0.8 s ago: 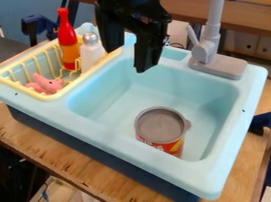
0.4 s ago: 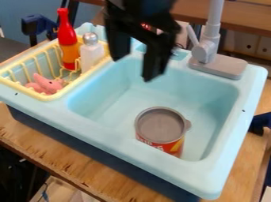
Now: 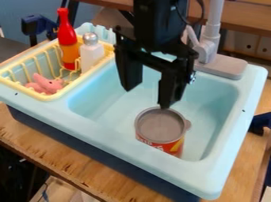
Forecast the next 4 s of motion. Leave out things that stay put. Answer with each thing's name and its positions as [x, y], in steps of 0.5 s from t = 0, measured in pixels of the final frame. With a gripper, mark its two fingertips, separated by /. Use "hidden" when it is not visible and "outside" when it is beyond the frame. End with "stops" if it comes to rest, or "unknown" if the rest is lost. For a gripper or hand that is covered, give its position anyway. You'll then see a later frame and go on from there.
red can of peaches: [160, 135] [160, 135] [160, 135] [159, 135] [160, 134] [161, 129] [156, 118] stops
black robot gripper: [133, 88]/[168, 106] [135, 104]/[171, 121] [137, 119]/[174, 137] [142, 129]/[178, 146] [148, 129]/[184, 146] [154, 111]/[188, 130] [158, 85]/[187, 106] [157, 76]/[188, 97] [157, 70]/[189, 92]

